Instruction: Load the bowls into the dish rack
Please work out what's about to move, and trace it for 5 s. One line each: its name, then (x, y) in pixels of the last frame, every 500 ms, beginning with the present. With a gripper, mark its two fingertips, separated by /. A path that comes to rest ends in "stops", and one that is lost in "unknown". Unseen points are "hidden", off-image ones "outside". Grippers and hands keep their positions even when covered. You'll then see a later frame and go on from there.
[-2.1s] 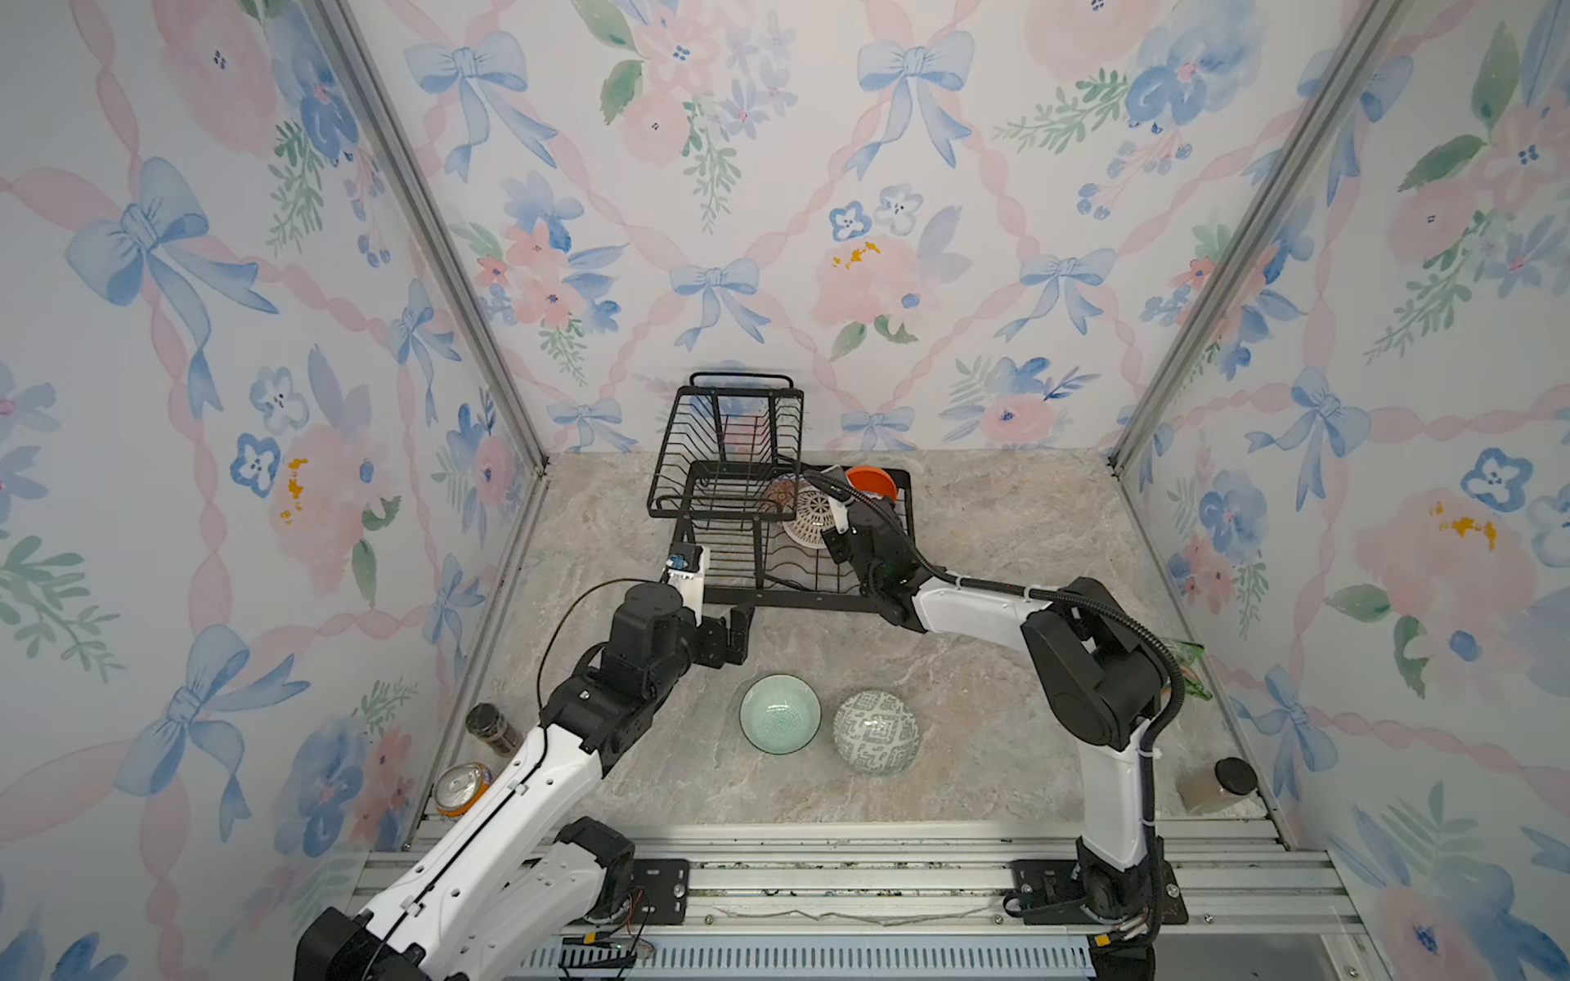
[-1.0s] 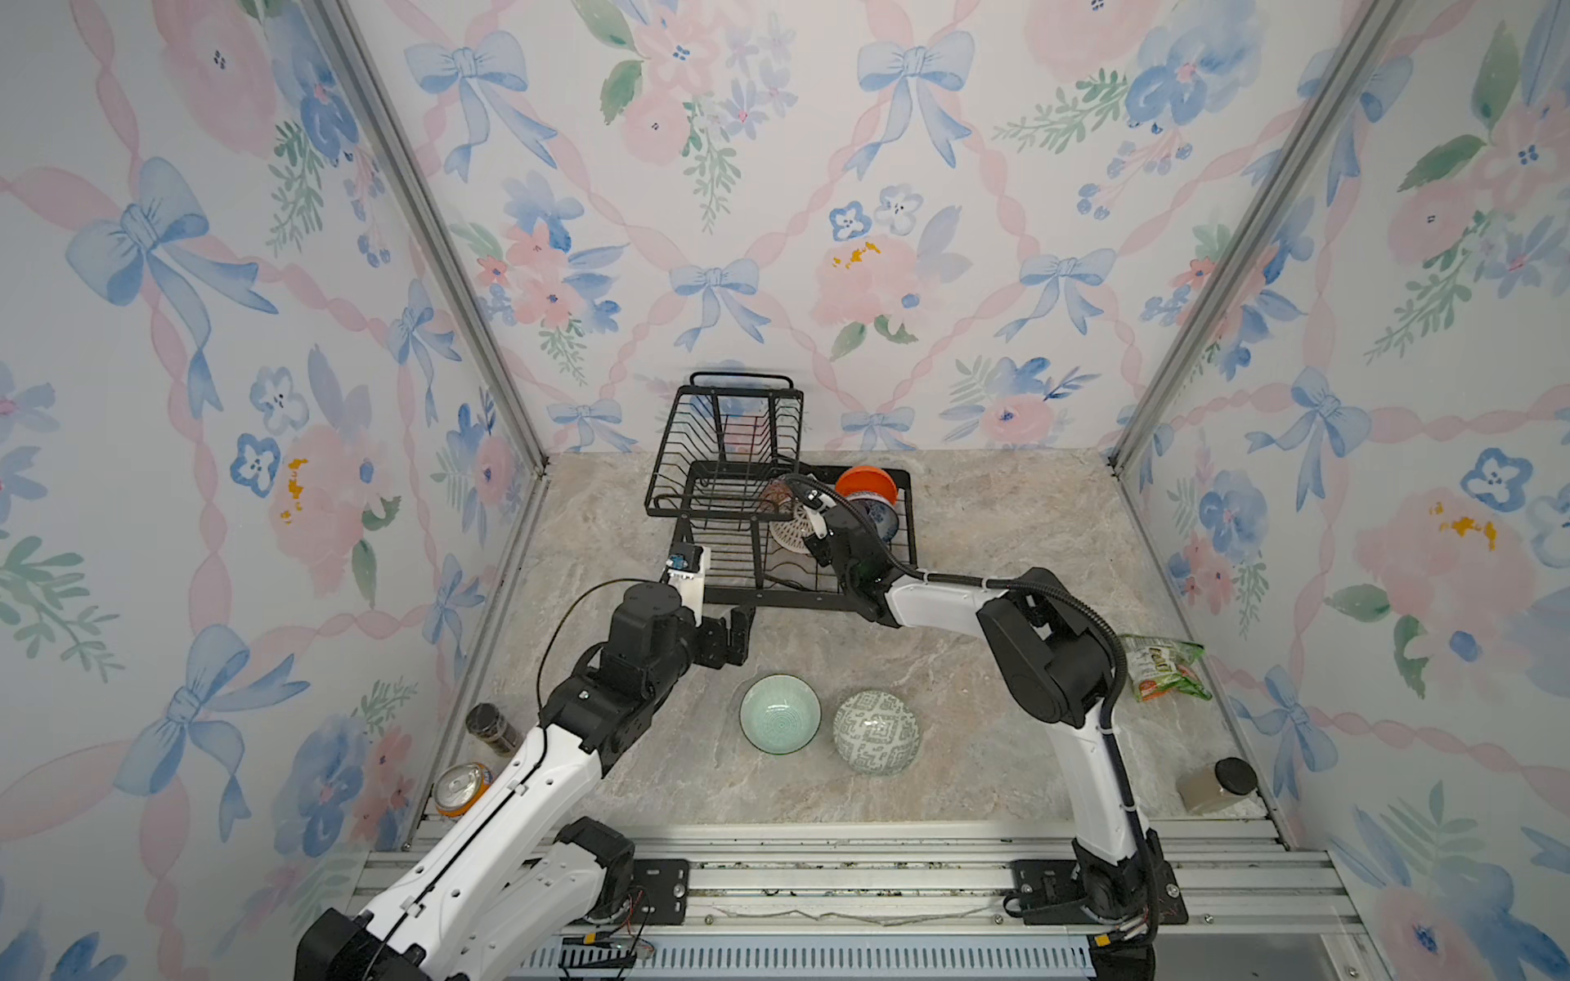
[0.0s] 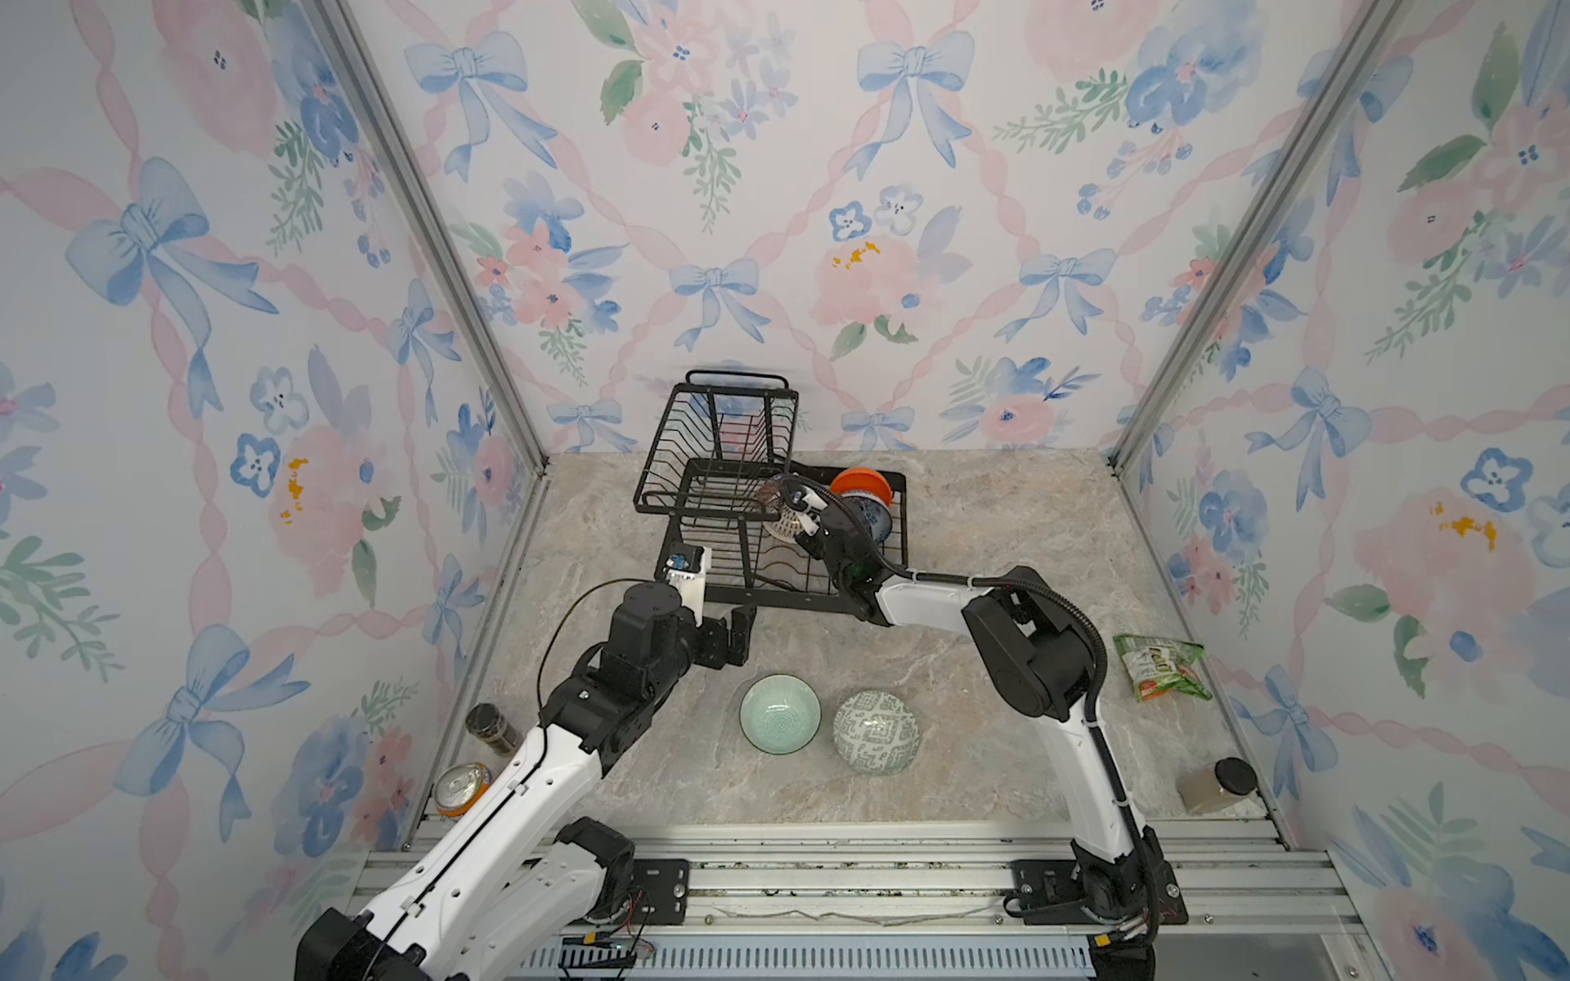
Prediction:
right gripper: (797, 540)/(805, 547) (795, 542)/(802, 549) (788, 547)/(795, 555) (789, 549)/(797, 557) (798, 547)/(805, 559) (804, 545)/(811, 561) (811, 542)/(816, 564) (813, 541)/(821, 566) (821, 538)/(829, 566) (832, 541)/(842, 571) (862, 536)/(877, 574)

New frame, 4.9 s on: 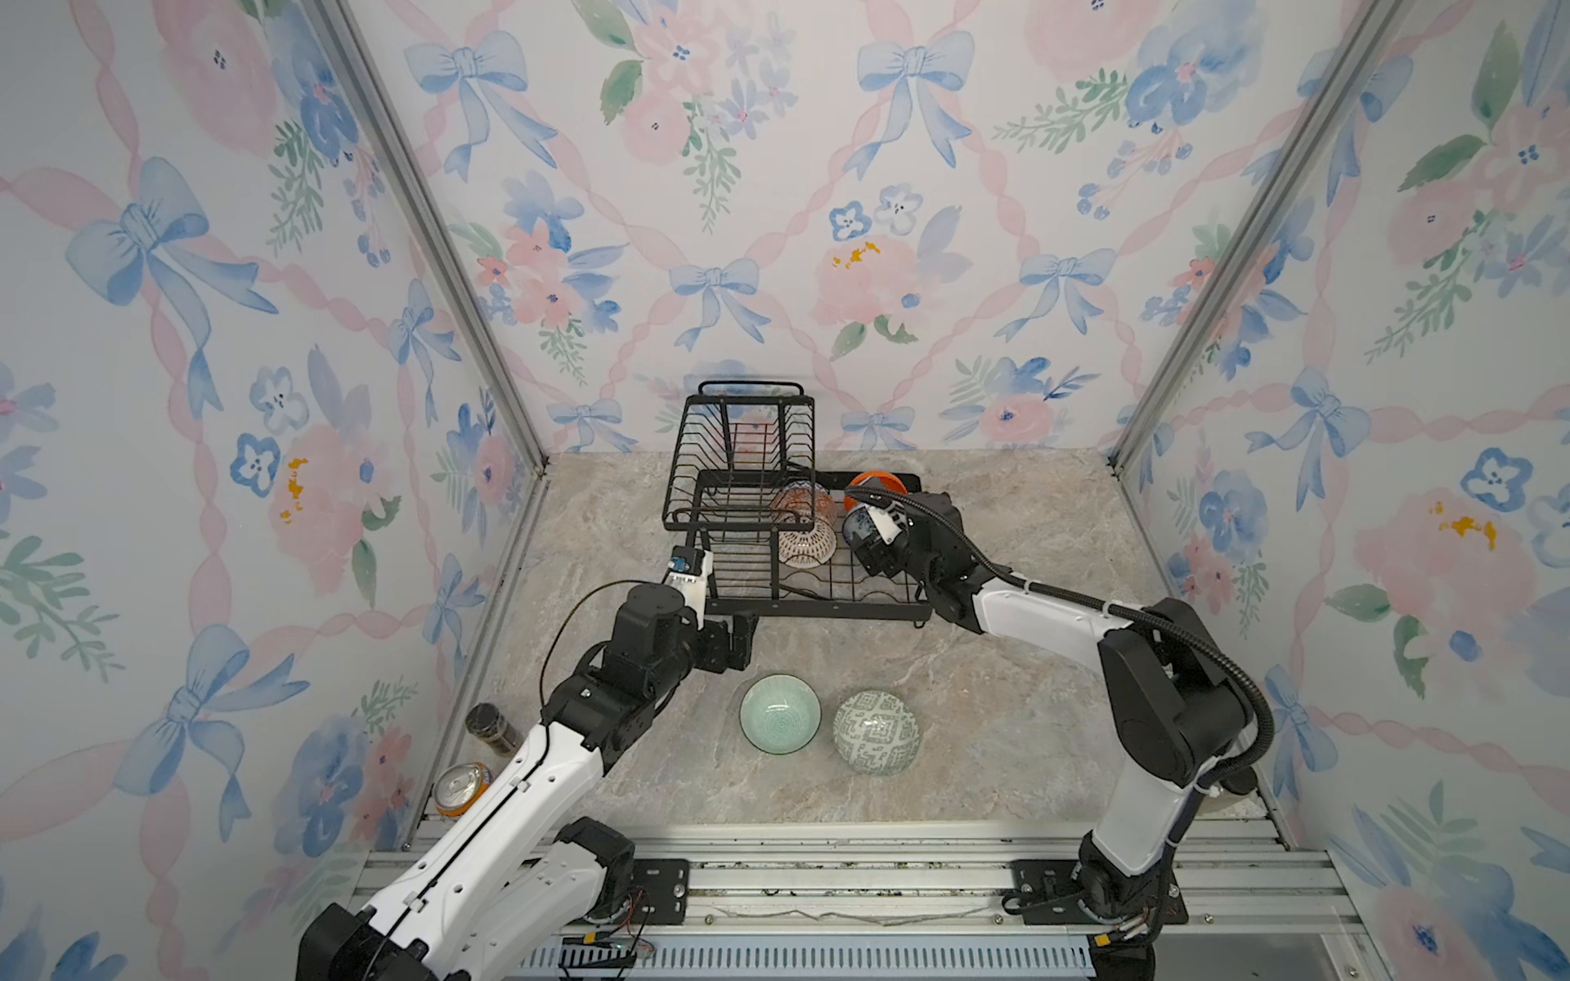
left gripper: (751, 616)/(746, 665) (763, 633)/(756, 682) (766, 663)/(759, 711) (768, 688)/(761, 734) (768, 702)/(763, 745) (768, 707)/(763, 744) (766, 713)/(761, 737) (762, 718)/(759, 733) (759, 720)/(757, 735) (757, 719)/(755, 733) (758, 699)/(756, 713)
right gripper: (851, 535)/(866, 571) (903, 542)/(922, 586) (906, 573)/(927, 614) (907, 592)/(929, 631) stops

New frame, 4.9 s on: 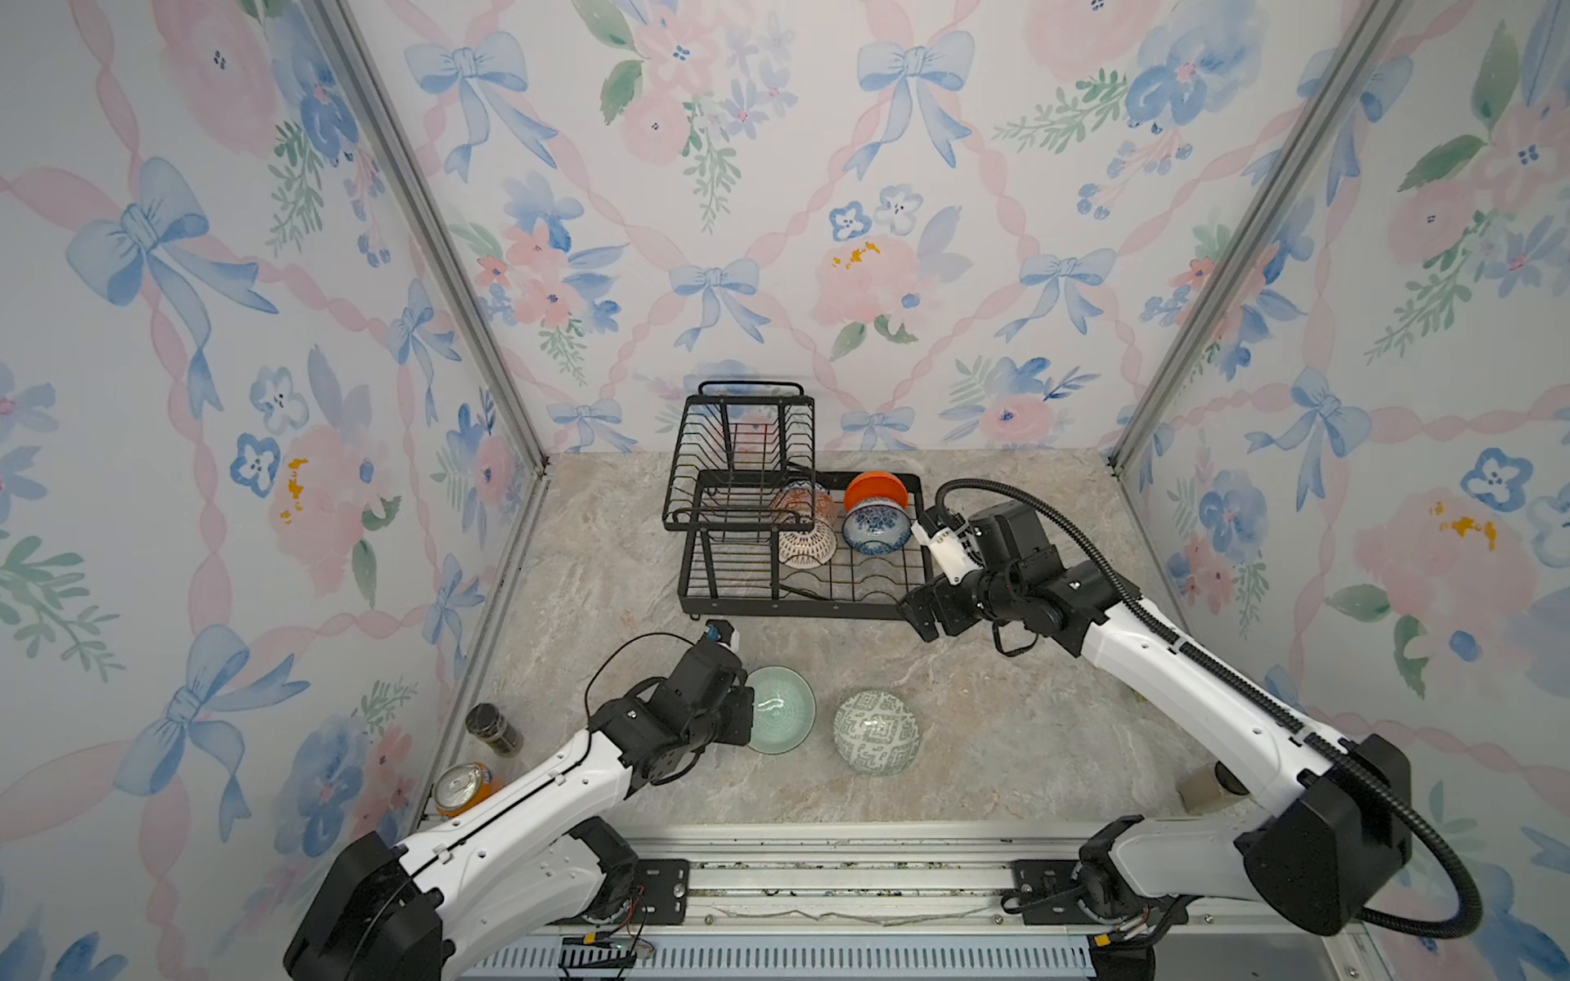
plain mint green bowl: (773, 709) (799, 658) (824, 614) (841, 596) (853, 584) (859, 584) (860, 584) (864, 585) (866, 594) (877, 590) (890, 579)
left gripper: (753, 709)/(751, 723) (779, 658)/(775, 673) (805, 614)/(800, 629) (826, 595)/(821, 610) (840, 581)/(835, 595) (846, 579)/(841, 594) (847, 578)/(842, 595) (854, 576)/(845, 606) (855, 580)/(840, 629) (817, 603)/(806, 652) (786, 623)/(779, 673)
right gripper: (900, 601)/(925, 640) (900, 594)/(928, 635) (895, 586)/(926, 629) (878, 578)/(913, 621) (870, 573)/(901, 614) (877, 571)/(895, 602) (884, 568)/(893, 585) (888, 568)/(895, 582) (886, 574)/(893, 589) (898, 576)/(905, 591) (911, 575)/(918, 589)

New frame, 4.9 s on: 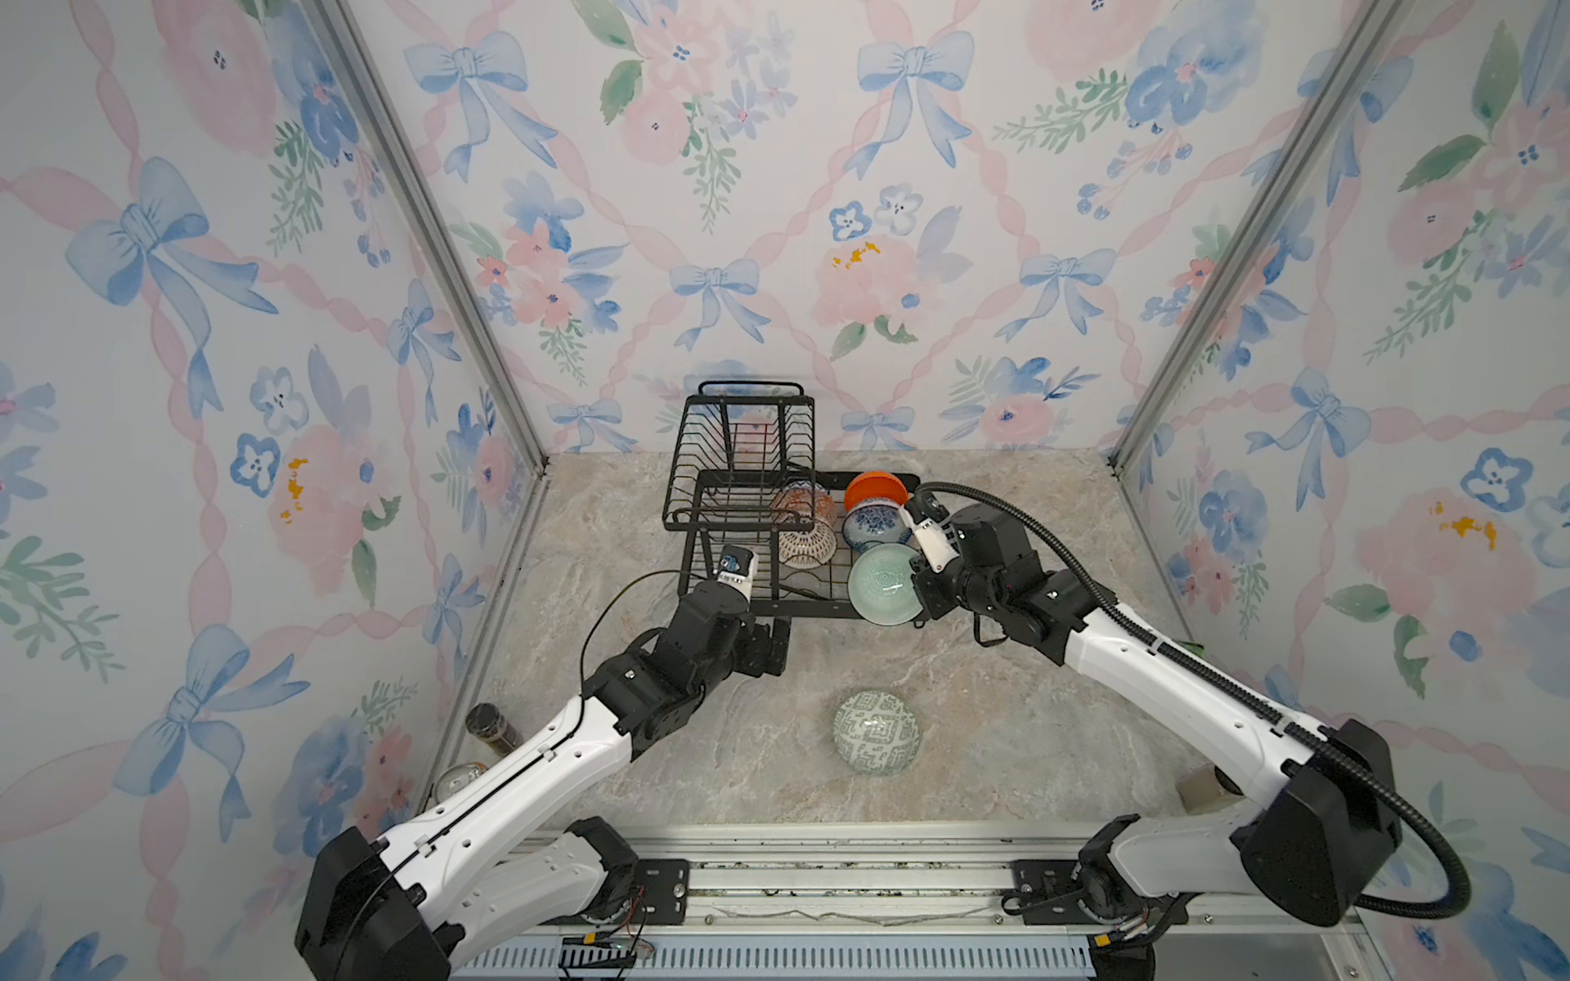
plain mint green bowl: (888, 584) (898, 563) (892, 549) (886, 545) (881, 553) stops
right gripper: (910, 576)/(918, 591) (912, 568)/(919, 581) (904, 561)/(911, 572) (895, 562)/(902, 571) (889, 572)/(896, 582) stops

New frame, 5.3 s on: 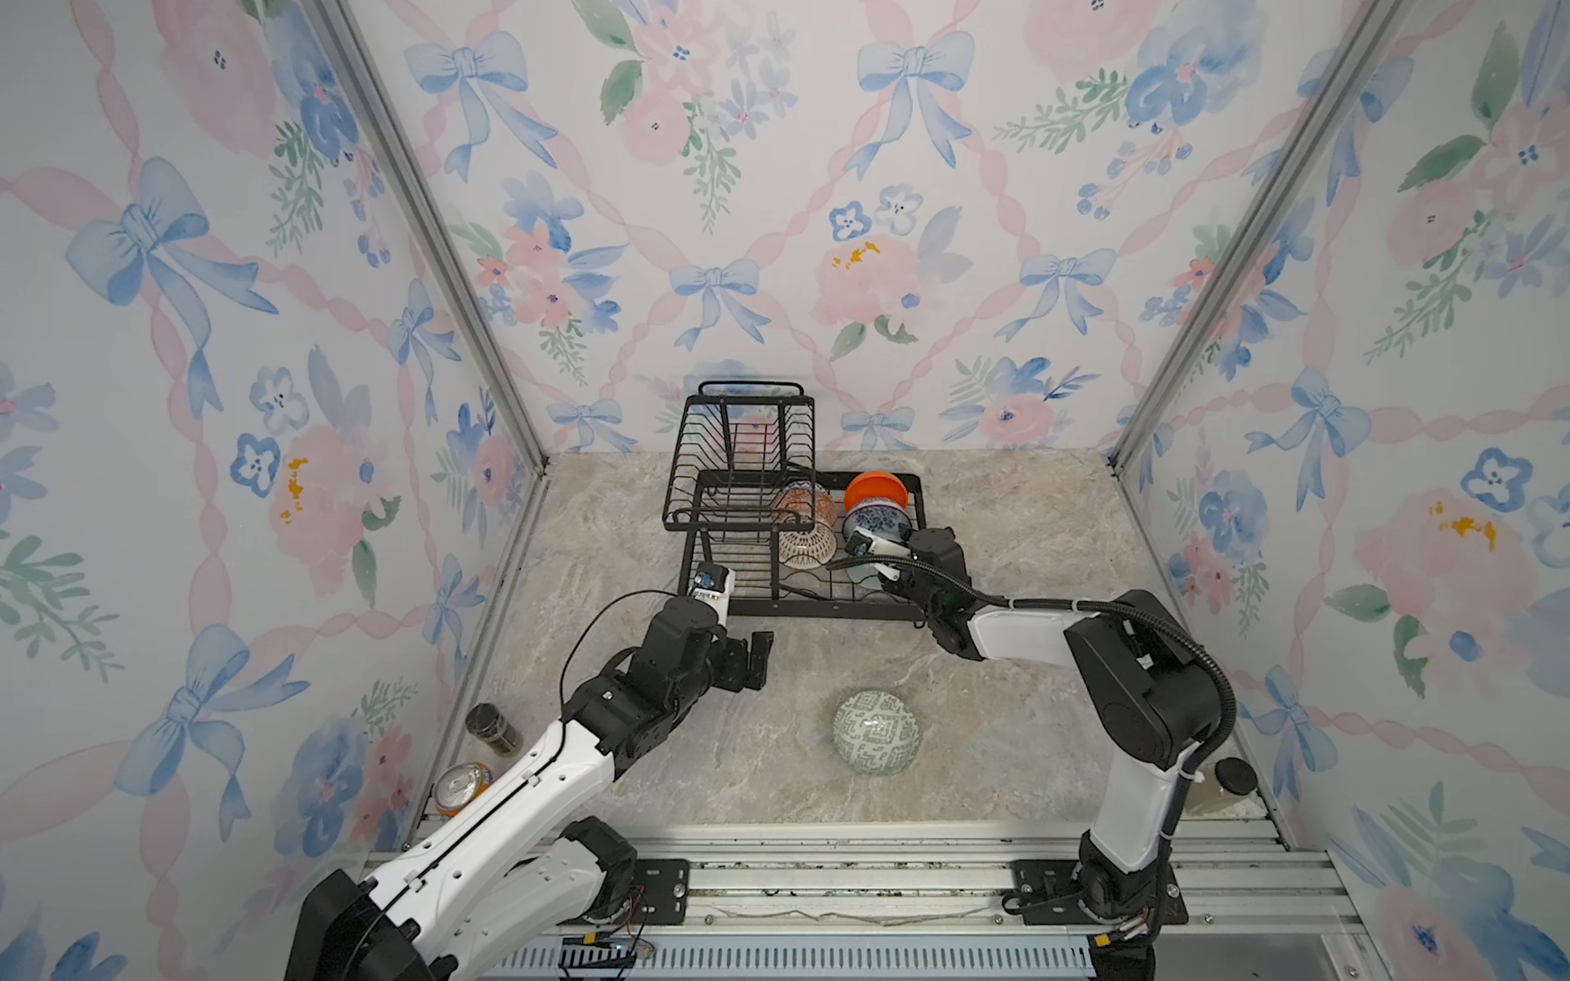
left gripper: (770, 633)/(763, 684) (770, 633)/(763, 684) (770, 633)/(763, 684) (770, 633)/(763, 684) (770, 633)/(763, 684) (787, 648)/(774, 699) (818, 682)/(801, 731) (835, 704)/(818, 750) (855, 704)/(837, 747) (864, 705)/(849, 743) (860, 708)/(849, 735)
right gripper: (878, 571)/(888, 594) (876, 569)/(888, 594) (886, 566)/(900, 595) (897, 564)/(913, 597) (910, 562)/(927, 600) (934, 562)/(945, 605) (922, 572)/(938, 612) (918, 577)/(937, 616) stops

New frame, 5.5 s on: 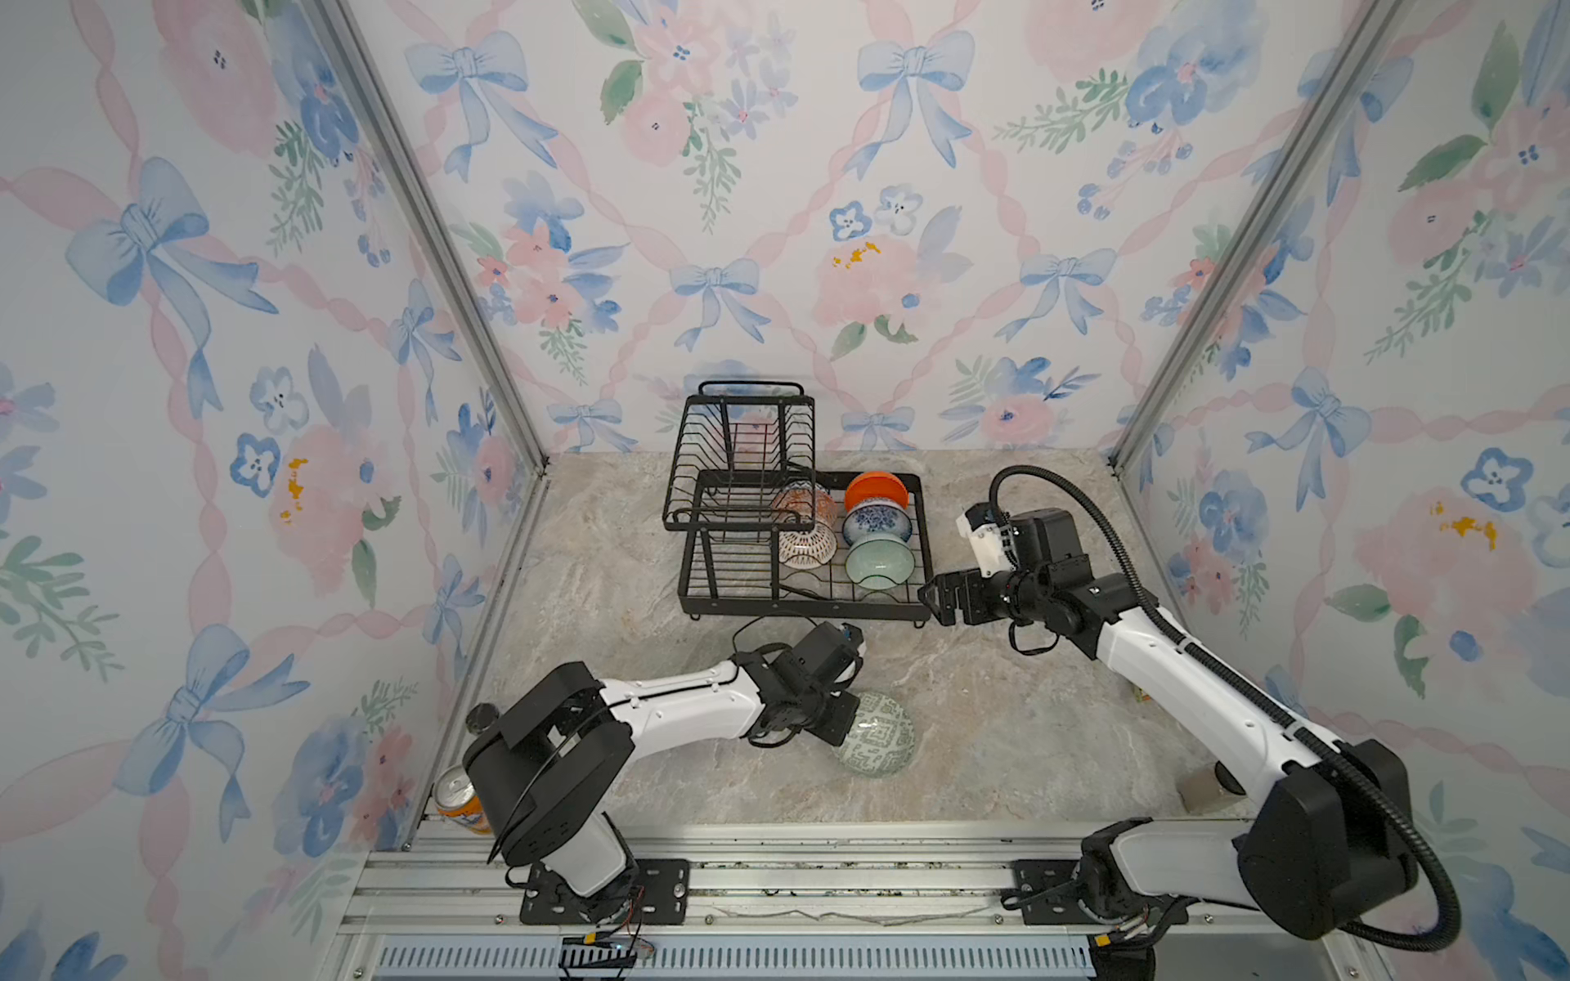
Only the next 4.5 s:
grey-green patterned bowl: (871, 733) (866, 722) (857, 652) (850, 615) (862, 598) (867, 594) stops
left gripper: (856, 711)/(849, 728) (854, 702)/(847, 719) (842, 647)/(837, 661) (838, 618)/(833, 633) (849, 603)/(845, 618) (855, 599)/(850, 614) (857, 597)/(848, 629) (858, 596)/(845, 648) (868, 602)/(854, 656) (846, 620)/(836, 670)
right gripper: (922, 586)/(942, 625) (925, 588)/(944, 628) (918, 582)/(945, 621) (891, 589)/(925, 625) (878, 588)/(912, 624) (880, 582)/(904, 613) (884, 583)/(901, 606) stops

